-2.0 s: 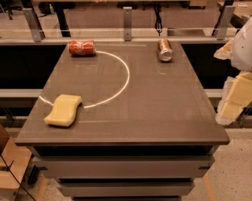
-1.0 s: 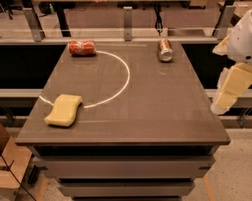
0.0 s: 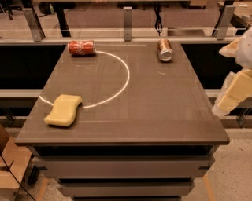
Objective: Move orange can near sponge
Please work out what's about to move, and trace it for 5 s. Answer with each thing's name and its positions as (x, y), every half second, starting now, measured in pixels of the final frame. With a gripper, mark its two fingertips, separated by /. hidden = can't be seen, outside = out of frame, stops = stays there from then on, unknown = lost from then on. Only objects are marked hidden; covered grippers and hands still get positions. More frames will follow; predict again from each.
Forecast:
robot gripper with yellow fingers: (217, 112)/(220, 52) (215, 96)/(236, 41) (212, 86)/(241, 35) (209, 80)/(242, 33) (194, 74)/(228, 31) (178, 69)/(211, 35) (166, 64)/(198, 38) (160, 60)/(192, 38) (158, 58)/(189, 39) (151, 58)/(181, 41) (146, 57)/(175, 42)

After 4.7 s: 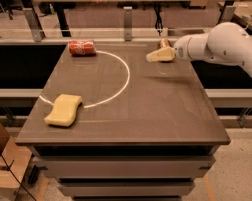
orange can: (165, 50) (165, 50) (165, 50) (166, 49) (167, 46) (160, 34) (153, 31) (146, 33) (130, 42) (112, 53) (98, 66)
robot gripper with yellow fingers: (148, 58)/(178, 42) (145, 56)/(174, 42) (146, 55)/(174, 43) (151, 54)/(175, 43) (156, 51)/(173, 43) (152, 42)/(167, 33) (147, 40)/(161, 30) (141, 43)/(154, 31) (128, 52)/(138, 38) (113, 64)/(122, 48) (100, 77)/(109, 59)

